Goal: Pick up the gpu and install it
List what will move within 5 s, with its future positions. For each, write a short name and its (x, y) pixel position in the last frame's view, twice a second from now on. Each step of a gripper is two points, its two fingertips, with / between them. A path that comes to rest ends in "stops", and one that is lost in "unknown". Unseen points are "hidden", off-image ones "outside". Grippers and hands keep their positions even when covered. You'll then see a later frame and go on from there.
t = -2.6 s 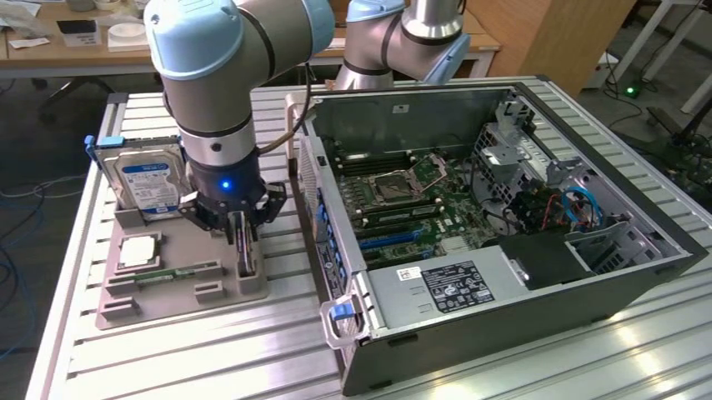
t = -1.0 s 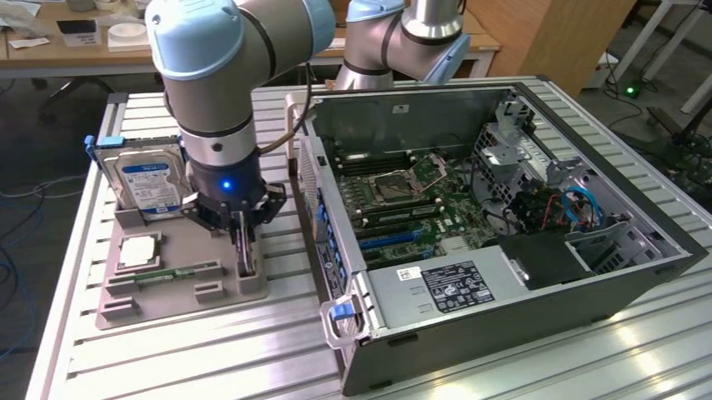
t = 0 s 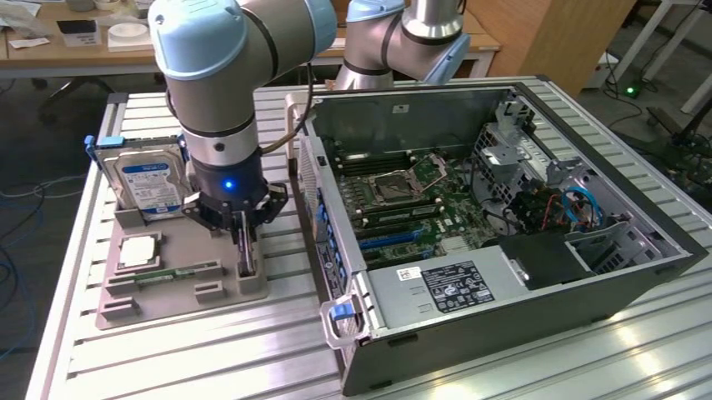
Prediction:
graphics card with black fan: (245, 233) (245, 233) (245, 233) (245, 233) (244, 231) (243, 226) (241, 216) (238, 206) (236, 196) (233, 184) (231, 171)
gripper: (253, 238)/(238, 240) (252, 238)/(239, 240) (252, 238)/(239, 240) (252, 238)/(239, 240) (252, 237)/(239, 239) (251, 231)/(237, 233) (249, 222)/(236, 223) (247, 211)/(233, 213) (246, 200)/(231, 201) (244, 188)/(229, 189) (242, 175)/(226, 177)

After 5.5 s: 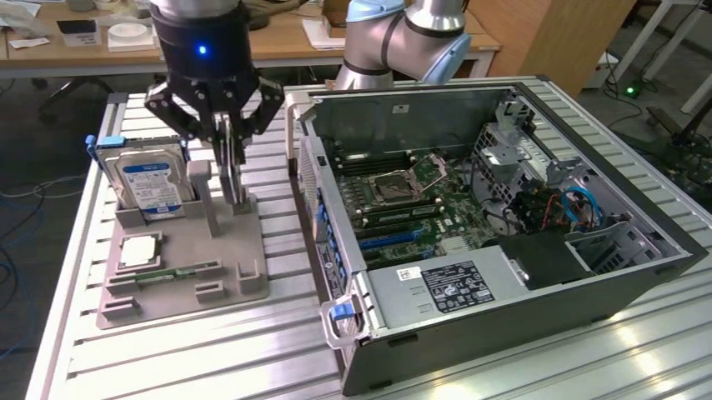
graphics card with black fan: (229, 157) (226, 139) (222, 120) (218, 99) (223, 85) (243, 84) (262, 83) (281, 81) (300, 80) (319, 79) (337, 78)
gripper: (240, 161)/(223, 163) (237, 147)/(220, 148) (235, 131)/(217, 132) (231, 103)/(212, 103) (230, 96)/(211, 97) (246, 95)/(227, 96) (267, 94)/(249, 94) (285, 93)/(268, 93) (303, 91)/(285, 92) (320, 90)/(303, 91) (336, 90)/(320, 90)

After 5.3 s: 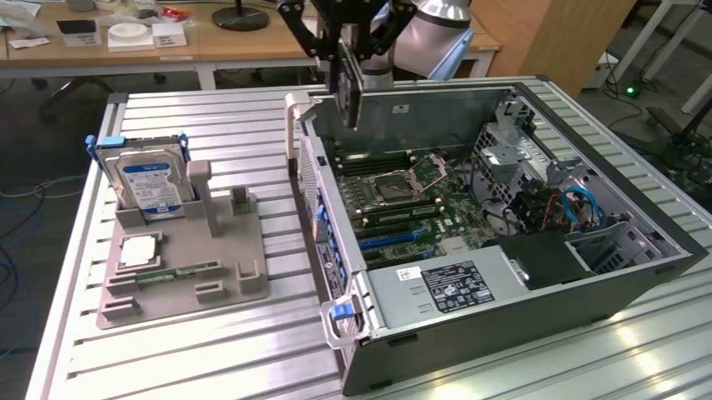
graphics card with black fan: (348, 78) (365, 77) (381, 76) (398, 74) (416, 73) (432, 73) (448, 72) (464, 71) (473, 72) (479, 73) (479, 73)
gripper: (346, 89)/(330, 90) (362, 88)/(346, 89) (376, 87)/(361, 88) (392, 86)/(377, 87) (409, 85)/(394, 86) (425, 84)/(411, 85) (442, 83)/(428, 84) (458, 82)/(444, 83) (474, 82)/(460, 82) stops

